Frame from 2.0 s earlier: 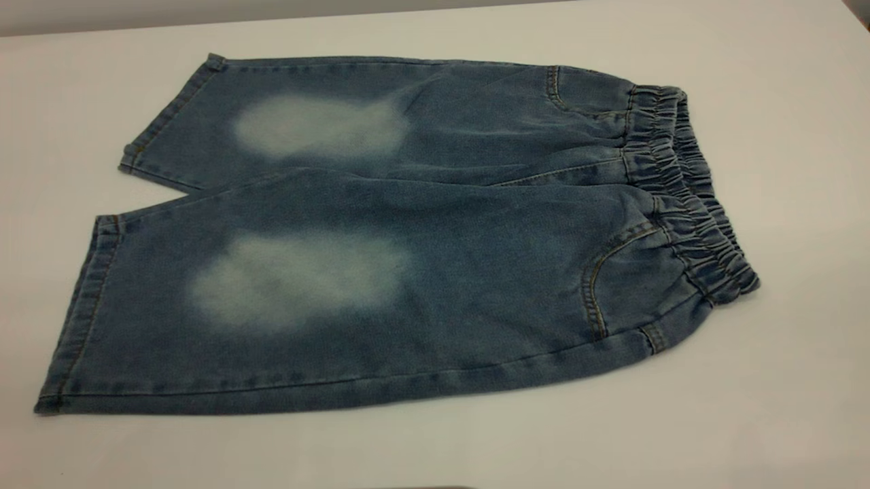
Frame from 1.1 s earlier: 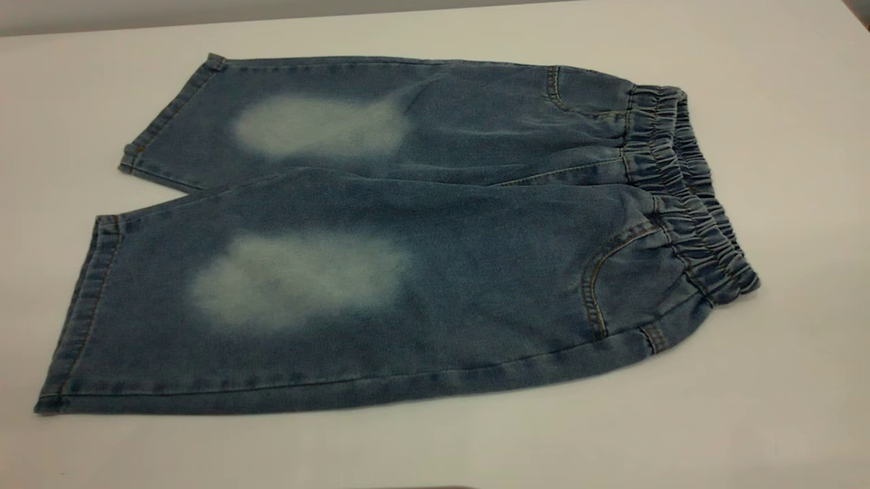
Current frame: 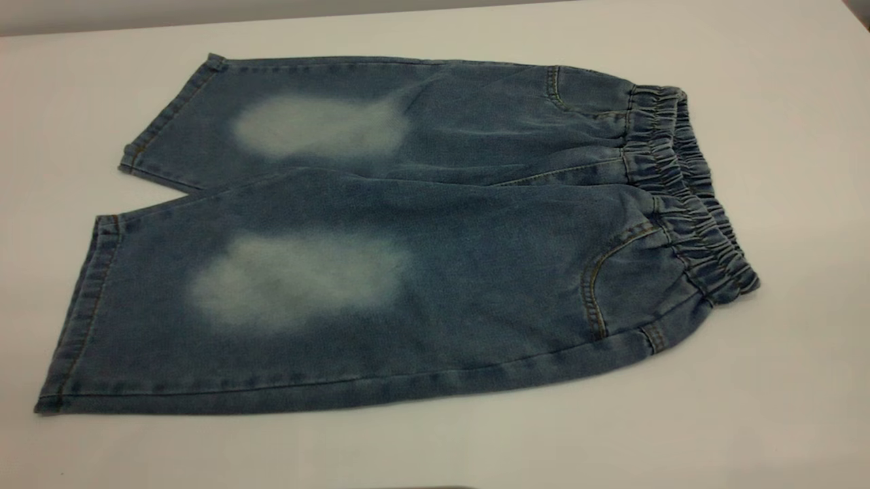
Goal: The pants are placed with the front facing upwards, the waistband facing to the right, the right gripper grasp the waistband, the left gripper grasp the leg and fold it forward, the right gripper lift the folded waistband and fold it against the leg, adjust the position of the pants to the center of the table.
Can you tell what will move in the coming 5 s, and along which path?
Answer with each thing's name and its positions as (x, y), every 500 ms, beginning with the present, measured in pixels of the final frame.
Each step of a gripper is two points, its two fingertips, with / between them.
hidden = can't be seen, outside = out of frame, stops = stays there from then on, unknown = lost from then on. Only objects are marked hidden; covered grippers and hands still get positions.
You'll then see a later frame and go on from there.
robot's left gripper: outside outside outside outside/(27, 79) (62, 115)/(110, 127) (63, 97)/(111, 108) (62, 92)/(111, 103) (62, 90)/(111, 102) (62, 89)/(111, 101) (62, 89)/(111, 101) (37, 188)/(80, 215)
robot's right gripper: outside outside outside (799, 286)/(863, 305) (719, 278)/(768, 300) (724, 261)/(761, 292) (697, 251)/(729, 284) (669, 243)/(693, 281) (661, 239)/(681, 279) (662, 228)/(682, 264) (670, 244)/(673, 248)

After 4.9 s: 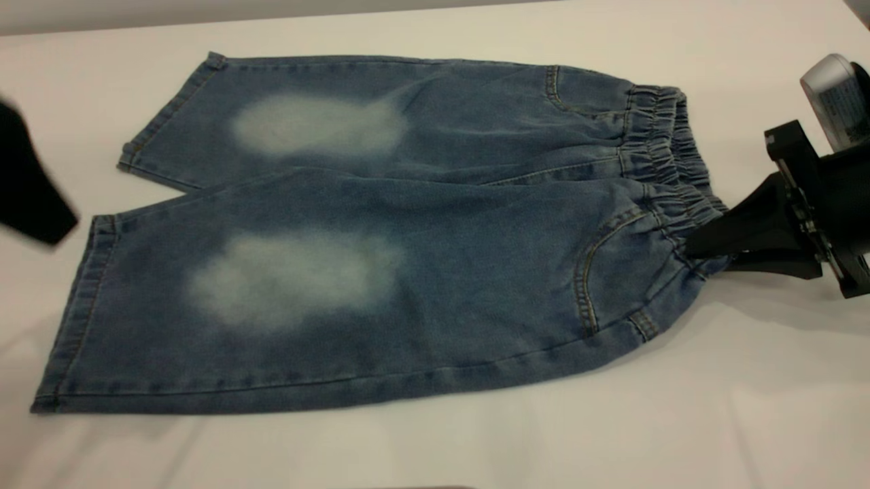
blue denim pants: (393, 232) (393, 232) (393, 232) (393, 232) (394, 230) (395, 222) (399, 205) (413, 184) (490, 167) (509, 175) (510, 176)
robot's left gripper: (37, 151)/(82, 175) (41, 315)/(65, 359) (85, 337)/(105, 386) (106, 340)/(125, 389) (124, 351)/(128, 361) (92, 318)/(92, 319) outside (4, 96)/(6, 98) (186, 30)/(187, 31) (270, 34)/(272, 35) (286, 61)/(292, 66)
robot's right gripper: (671, 246)/(674, 250) (670, 243)/(672, 247) (669, 239)/(672, 244) (668, 238)/(671, 242) (668, 239)/(671, 244) (675, 203)/(678, 208) (725, 227)/(728, 234) (743, 153)/(746, 161) (775, 127)/(778, 135) (769, 136)/(772, 144) (742, 148)/(744, 157)

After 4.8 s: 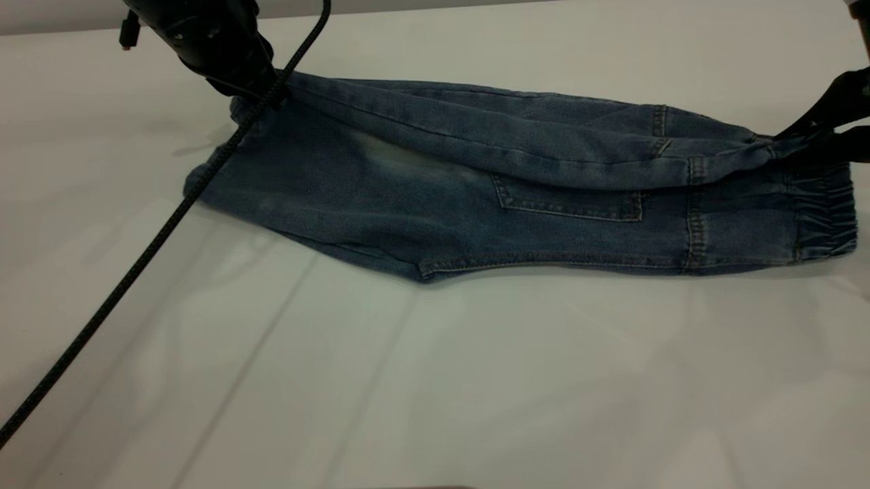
robot's left gripper: (283, 61)/(285, 63) (295, 43)/(312, 55) (304, 54)/(322, 66) (278, 16)/(297, 28) outside/(276, 12) (284, 22)/(312, 29) (306, 36)/(334, 44) (303, 1)/(331, 9) outside/(321, 6) stops
robot's right gripper: (749, 146)/(752, 154) (740, 120)/(743, 136) (766, 112)/(773, 143) (698, 33)/(717, 87) (664, 66)/(687, 128) (662, 57)/(683, 118) (662, 74)/(682, 126) (625, 139)/(649, 189) (712, 291)/(755, 321) (742, 300)/(794, 315) (714, 270)/(784, 299)

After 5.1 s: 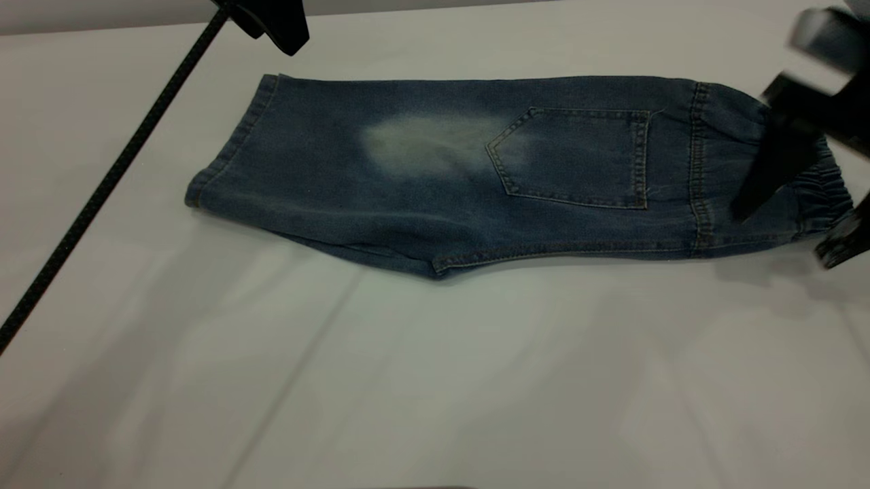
blue denim pants: (510, 170) (510, 170) (510, 170) (510, 170) (510, 169) (508, 165) (476, 153) (459, 143) (439, 149) (423, 151) (411, 149)
robot's left gripper: outside/(319, 11) outside/(319, 11) outside/(319, 11) outside/(319, 11) outside/(319, 10) outside/(318, 11) (306, 59)/(332, 69) (382, 118)/(407, 126) (475, 174)/(500, 187) (388, 35)/(414, 45) (253, 80)/(277, 87)
robot's right gripper: (719, 239)/(783, 271) (766, 173)/(818, 225) (750, 180)/(798, 232) (752, 176)/(800, 229) (743, 198)/(789, 253) (742, 179)/(774, 218) (717, 123)/(721, 131) (699, 25)/(700, 35) outside outside outside

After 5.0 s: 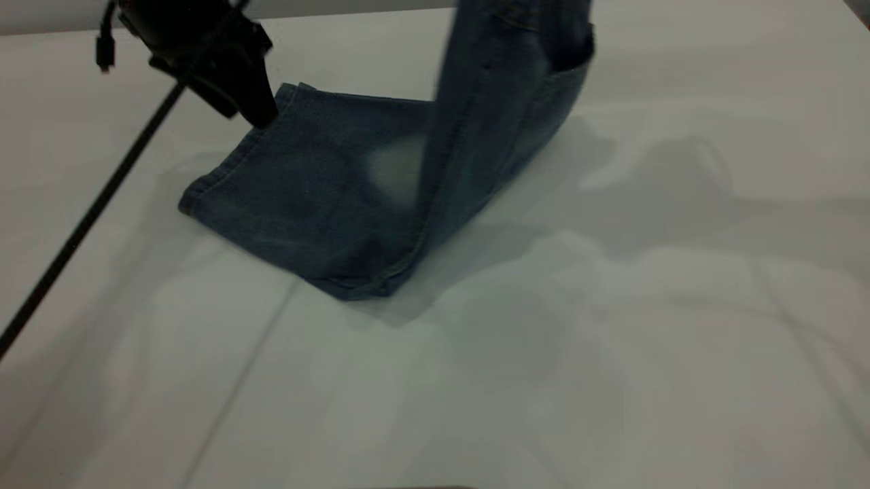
blue denim pants: (411, 149) (401, 151) (390, 159) (381, 167) (375, 177) (368, 185) (362, 186) (362, 186) (362, 186) (363, 188) (375, 194)
robot's left gripper: (253, 80)/(277, 87) (269, 158)/(292, 166) (261, 94)/(285, 102) outside outside outside outside outside stops
robot's right gripper: outside outside outside outside (258, 62)/(267, 63) (170, 102)/(228, 106) (232, 154)/(300, 144) (228, 58)/(300, 73) (252, 194)/(310, 214) (282, 239)/(331, 262) (320, 263)/(370, 273)

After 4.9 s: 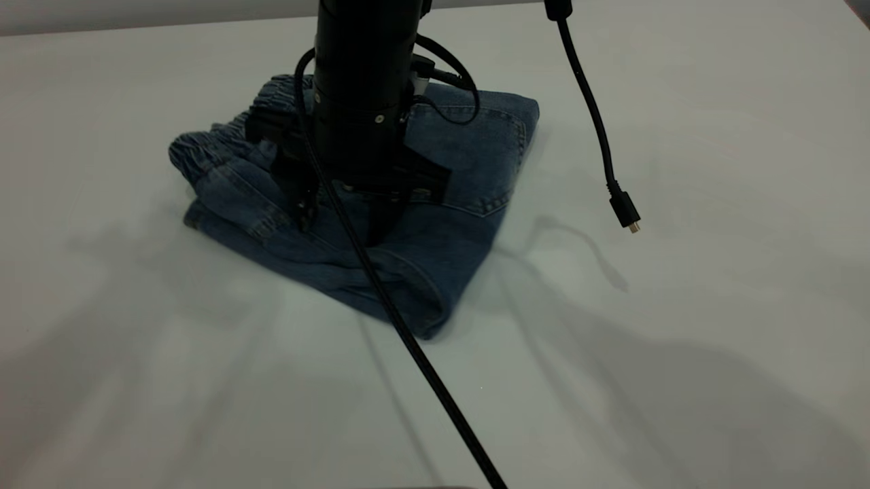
blue denim pants: (370, 192) (401, 206) stops
robot's right gripper: (311, 258)/(360, 270) (398, 294)/(447, 276) (408, 275)/(452, 249) outside outside stops

